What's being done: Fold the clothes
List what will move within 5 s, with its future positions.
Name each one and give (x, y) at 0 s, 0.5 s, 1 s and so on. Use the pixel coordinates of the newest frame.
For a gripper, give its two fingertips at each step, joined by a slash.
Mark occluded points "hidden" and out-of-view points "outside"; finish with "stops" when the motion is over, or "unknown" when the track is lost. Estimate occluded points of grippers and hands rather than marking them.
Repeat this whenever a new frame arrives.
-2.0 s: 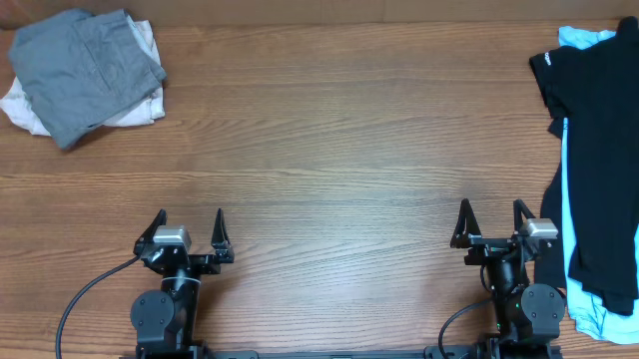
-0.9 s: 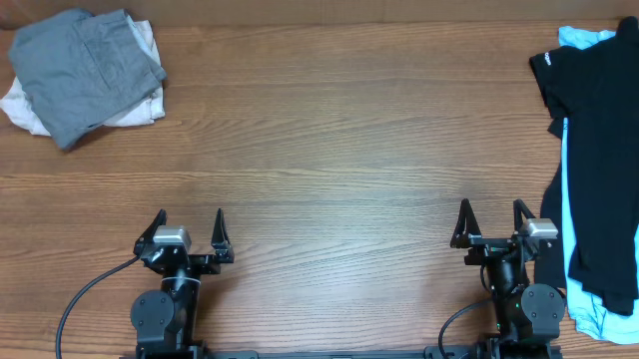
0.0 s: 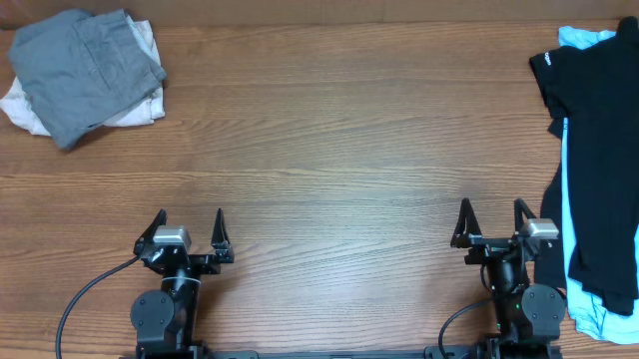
robot's right gripper: (464, 201)/(516, 201) (429, 221)/(464, 202) (442, 232)/(481, 194) (480, 107)/(540, 98) (499, 60)/(552, 62) (523, 69)/(575, 69) (525, 90)/(574, 85) (527, 99)/(570, 93) (539, 100)/(565, 97) (554, 98)/(554, 98) (563, 79)/(563, 79)

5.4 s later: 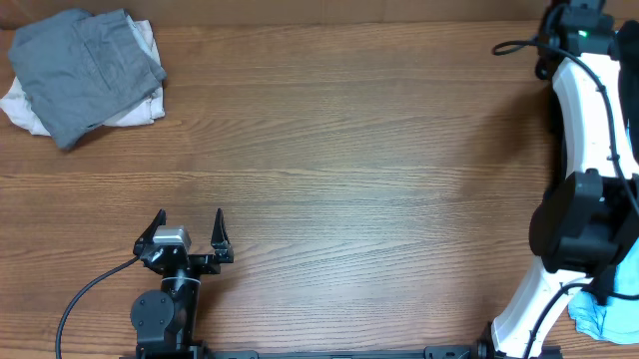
black polo shirt: (603, 146) (531, 130) (401, 136) (357, 151) stops
robot's left gripper: (165, 213)/(217, 210) (165, 213)/(217, 210) (165, 213)/(217, 210) (165, 213)/(217, 210) (165, 212)/(217, 210) (165, 213)/(217, 210) (165, 213)/(217, 210) (160, 214)/(213, 209) (177, 194)/(233, 208) (181, 155)/(233, 160) (169, 185)/(211, 165)
robot's right gripper: (580, 29)/(580, 29) (436, 34)/(436, 34) (280, 86)/(280, 86) (210, 137)/(224, 131) (289, 99)/(335, 93) (381, 109)/(436, 114) (442, 120)/(497, 141) (453, 146)/(512, 167) (427, 170)/(480, 190) (402, 177)/(455, 192) (396, 177)/(448, 192)

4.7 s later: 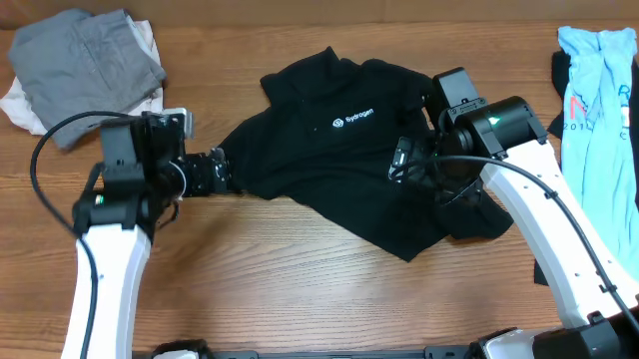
robot's left gripper: (182, 166)/(230, 160) (171, 190)/(212, 169) (162, 182)/(198, 164) (168, 187)/(205, 169) (178, 181)/(210, 167) (187, 177)/(206, 170) (189, 177)/(205, 170) (189, 177)/(205, 170) (189, 177)/(206, 170) (189, 177)/(206, 170) (195, 175)/(200, 172)
robot's right gripper: (396, 178)/(449, 192) (395, 175)/(447, 191) (385, 176)/(435, 194) (378, 178)/(427, 197) (385, 179)/(434, 201) (406, 194)/(455, 224) (406, 220)/(447, 254) (399, 241)/(437, 274) (392, 245)/(427, 270) (395, 248)/(425, 267) (412, 253)/(412, 253)

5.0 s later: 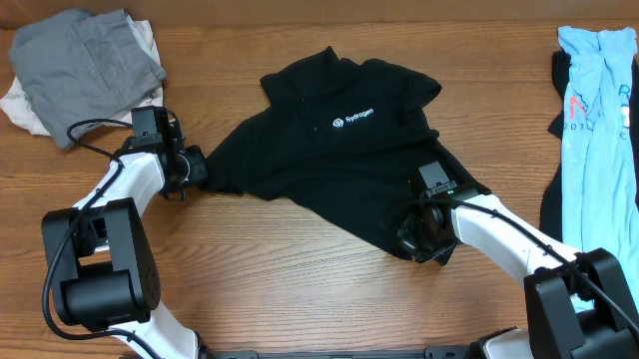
black polo shirt: (355, 152) (355, 153) (340, 152) (333, 192) (326, 236) (309, 227) (286, 151) (292, 155) stops
robot's left gripper: (193, 175)/(202, 172) (198, 178)/(198, 178) (181, 159)/(181, 159) (123, 145)/(123, 145) (26, 228)/(26, 227) (51, 128)/(52, 128) (131, 71)/(173, 48) (161, 109)/(193, 91) (195, 125)/(231, 117) (263, 176)/(304, 180) (302, 225)/(338, 235)
robot's right gripper: (411, 253)/(413, 253) (414, 254)/(414, 254) (430, 214)/(431, 214) (463, 141)/(463, 141) (554, 138)/(554, 138) (500, 94)/(500, 94) (405, 49)/(452, 75) (406, 89)/(457, 107) (428, 93)/(479, 112) (452, 91)/(502, 113) (502, 82)/(546, 113)

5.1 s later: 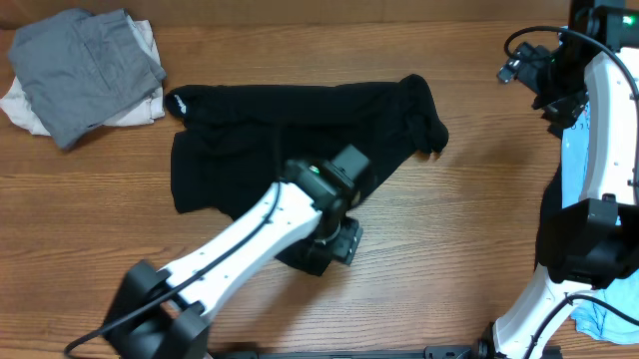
black polo shirt: (292, 155) (292, 155) (292, 155) (292, 155) (292, 155) (292, 155) (292, 155) (305, 164) (320, 176) (344, 199) (345, 199)
robot's left gripper: (309, 242)/(344, 254) (310, 252)/(339, 262) (315, 260)/(326, 264) (315, 261)/(324, 264) (315, 263)/(321, 265) (314, 264)/(320, 266) (317, 265)/(317, 265) (310, 265)/(310, 265) (292, 281)/(292, 281) (262, 291)/(305, 302) (273, 270)/(323, 281)
robot's right gripper: (497, 87)/(541, 117) (477, 106)/(519, 133) (457, 133)/(488, 153) (425, 147)/(452, 167) (416, 145)/(442, 163) (421, 151)/(436, 162) (431, 154)/(431, 154) (452, 156)/(452, 156) (506, 160)/(506, 160) (508, 160)/(539, 195) (469, 142)/(508, 172)

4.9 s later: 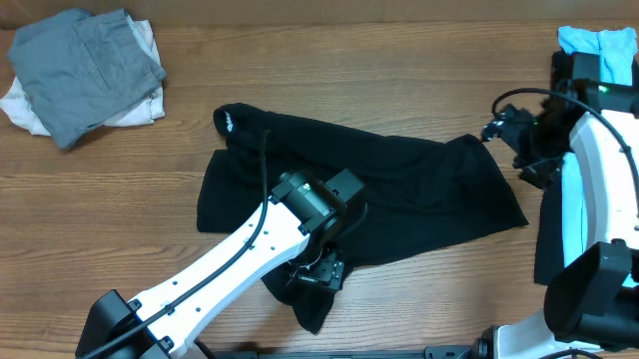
black polo shirt: (345, 199) (345, 199) (345, 199) (345, 199) (347, 199) (348, 197) (361, 186) (381, 165) (385, 168) stops
robot's left gripper: (274, 273)/(321, 283) (267, 264)/(321, 275) (268, 258)/(322, 269) (269, 257)/(323, 268) (269, 257)/(323, 268) (272, 255)/(324, 266) (278, 251)/(324, 260) (281, 245)/(328, 255) (293, 227)/(340, 237) (281, 182)/(281, 182) (261, 193)/(261, 193)
robot's right gripper: (484, 143)/(522, 177) (426, 173)/(464, 194) (419, 188)/(447, 204) (414, 188)/(436, 202) (423, 192)/(423, 192) (424, 127)/(424, 127) (433, 76)/(433, 76) (477, 36)/(478, 37) (472, 37)/(506, 66) (493, 89)/(495, 90) (485, 136)/(486, 136)

